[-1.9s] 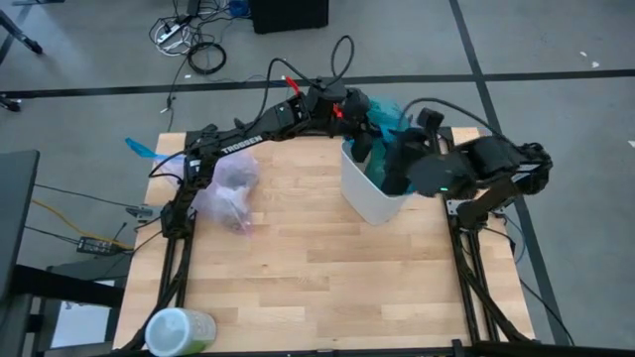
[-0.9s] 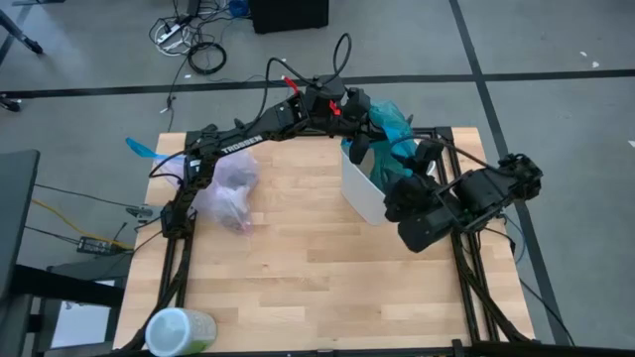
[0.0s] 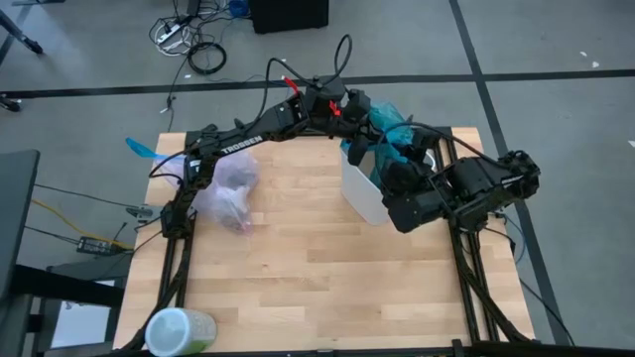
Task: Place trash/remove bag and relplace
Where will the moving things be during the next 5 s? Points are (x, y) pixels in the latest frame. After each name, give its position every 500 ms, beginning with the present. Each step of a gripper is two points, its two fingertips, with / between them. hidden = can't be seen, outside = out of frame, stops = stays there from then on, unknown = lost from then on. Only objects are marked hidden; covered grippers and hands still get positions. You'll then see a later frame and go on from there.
robot's left gripper: (392, 140)/(392, 140) (392, 142)/(392, 142) (392, 149)/(392, 150) (391, 137)/(391, 137) (387, 126)/(387, 127) (384, 115)/(384, 115) (388, 118)/(388, 118) (390, 117)/(390, 117) (392, 124)/(392, 124) (389, 123)/(389, 123) (397, 118)/(397, 119)
robot's right gripper: (382, 158)/(386, 146) (385, 144)/(385, 143) (398, 127)/(398, 127) (411, 158)/(412, 155) (409, 156)/(410, 151) (406, 162)/(409, 152) (396, 164)/(402, 148) (393, 153)/(400, 138) (392, 143)/(397, 133) (394, 146)/(395, 145) (393, 165)/(399, 152)

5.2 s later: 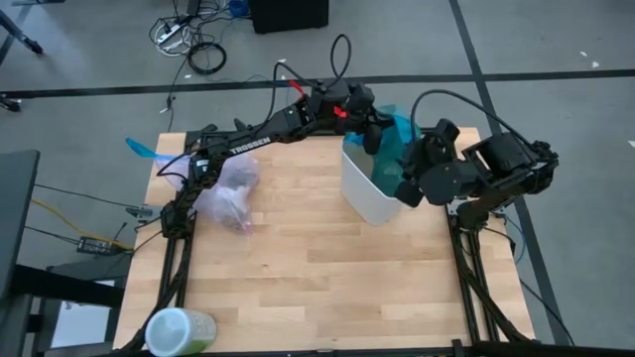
teal trash bag: (389, 149) (389, 149) (388, 149) (389, 150) (393, 151) (397, 157) (402, 164) (400, 159) (397, 156) stops
robot's left gripper: (397, 120)/(397, 120) (397, 121)/(397, 121) (397, 121)/(397, 121) (399, 126)/(400, 126) (400, 127)/(400, 128) (401, 148)/(401, 148) (391, 191)/(391, 191) (383, 179)/(383, 179) (380, 166)/(380, 166) stops
robot's right gripper: (393, 160)/(399, 147) (393, 152)/(399, 136) (392, 149)/(400, 131) (395, 144)/(402, 129) (413, 124)/(413, 124) (440, 112)/(440, 112) (456, 120)/(456, 120) (460, 111)/(461, 111) (435, 153)/(437, 138) (419, 147)/(423, 126) (399, 137)/(400, 127)

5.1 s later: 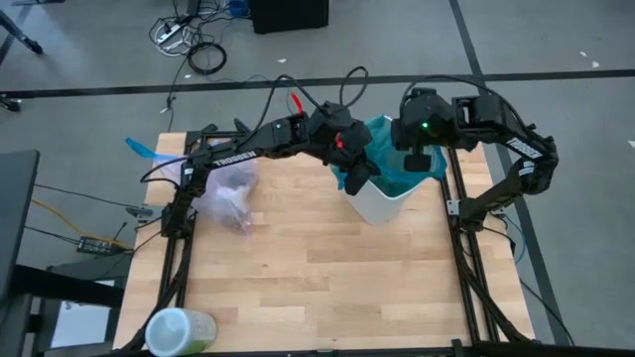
teal trash bag: (394, 158) (392, 155) (390, 153) (388, 151) (390, 166) (392, 175) (394, 181) (395, 181) (390, 172) (385, 163) (386, 160)
white trash bin: (385, 171) (385, 171) (385, 171) (385, 171) (385, 171) (385, 171) (385, 171) (385, 171) (379, 165) (373, 159) (373, 159)
robot's left gripper: (382, 174)/(382, 174) (370, 236)/(370, 236) (343, 225)/(343, 225) (346, 186)/(346, 186) (340, 211)/(341, 211) (348, 229)/(348, 229) (349, 230)/(349, 230) (350, 236)/(350, 236) (338, 213)/(338, 214) (322, 189)/(322, 189) (332, 183)/(332, 183)
robot's right gripper: (397, 130)/(397, 127) (431, 106)/(431, 106) (441, 108)/(442, 108) (440, 113)/(440, 113) (450, 137)/(450, 137) (451, 144)/(451, 144) (449, 153)/(449, 153) (454, 149)/(454, 149) (443, 143)/(443, 143) (427, 144)/(427, 144) (420, 147)/(425, 143)

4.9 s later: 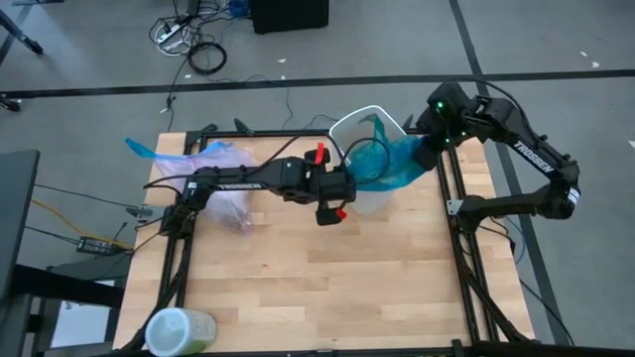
robot's left gripper: (333, 184)/(333, 184) (324, 188)/(324, 188) (325, 182)/(325, 182) (325, 174)/(325, 174) (319, 174)/(320, 174) (329, 187)/(329, 187) (331, 188)/(331, 188) (329, 190)/(329, 190) (331, 191)/(331, 192) (339, 188)/(339, 189) (349, 185)/(349, 186)
robot's right gripper: (420, 148)/(422, 145) (423, 144)/(429, 137) (424, 149)/(429, 143) (419, 156)/(423, 149) (418, 138)/(423, 130) (427, 148)/(431, 140) (424, 152)/(428, 144) (415, 146)/(419, 139) (417, 132)/(421, 123) (422, 132)/(426, 123) (436, 124)/(439, 115)

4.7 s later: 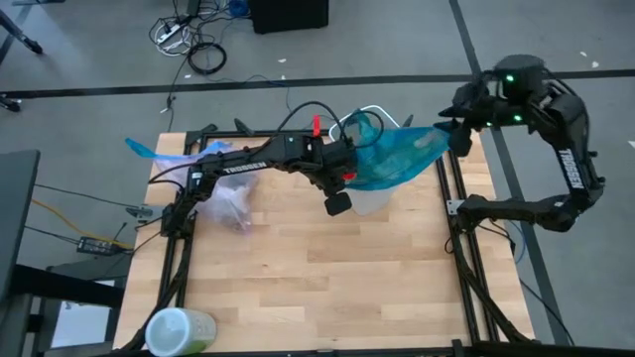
robot's right gripper: (431, 124)/(435, 115) (432, 144)/(432, 137) (418, 174)/(417, 169) (416, 169)/(416, 169) (406, 159)/(406, 159) (396, 185)/(396, 185) (406, 189)/(406, 189) (401, 194)/(401, 194) (398, 186)/(398, 186) (409, 192)/(409, 185) (415, 193)/(414, 185)

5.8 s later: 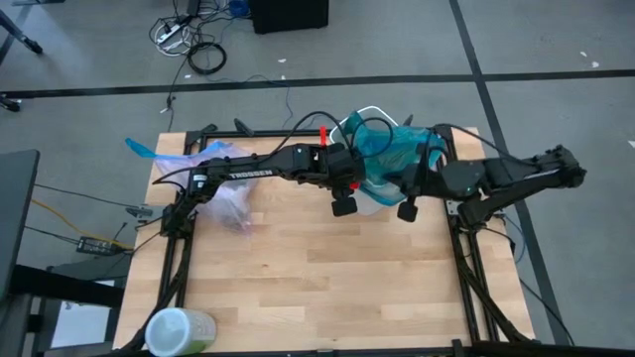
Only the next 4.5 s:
robot's left gripper: (351, 179)/(353, 186) (354, 179)/(356, 186) (355, 185)/(357, 197) (353, 183)/(354, 200) (352, 187)/(354, 203) (346, 151)/(352, 170) (348, 149)/(354, 168) (353, 147)/(360, 165) (347, 138)/(356, 154) (357, 147)/(365, 163)
robot's right gripper: (382, 175)/(382, 175) (380, 179)/(380, 179) (379, 180)/(379, 180) (379, 181)/(379, 181) (380, 181)/(380, 181) (380, 171)/(380, 171) (399, 160)/(402, 144) (393, 153)/(396, 134) stops

